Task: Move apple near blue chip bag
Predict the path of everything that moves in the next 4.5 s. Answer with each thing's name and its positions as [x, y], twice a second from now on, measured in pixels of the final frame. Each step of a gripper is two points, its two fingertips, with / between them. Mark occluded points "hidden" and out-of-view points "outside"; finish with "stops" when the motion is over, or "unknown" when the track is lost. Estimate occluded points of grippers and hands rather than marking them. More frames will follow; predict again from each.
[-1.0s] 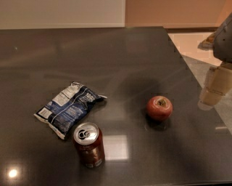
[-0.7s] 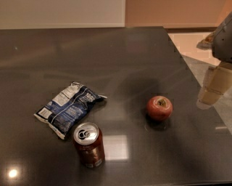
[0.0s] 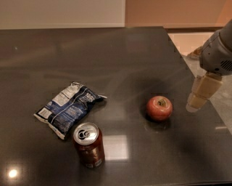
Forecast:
red apple: [159, 108] [159, 108] [159, 108] [158, 107] [153, 103] [143, 98] [125, 95] [111, 97] [106, 101] [106, 101]
robot gripper: [188, 57]/[190, 110] [177, 67]/[181, 116] [166, 78]/[172, 123] [157, 86]/[164, 124] [151, 88]/[156, 117] [140, 87]/[145, 109] [120, 86]/[126, 106] [106, 87]/[112, 107] [102, 90]/[107, 110] [102, 85]/[109, 115]

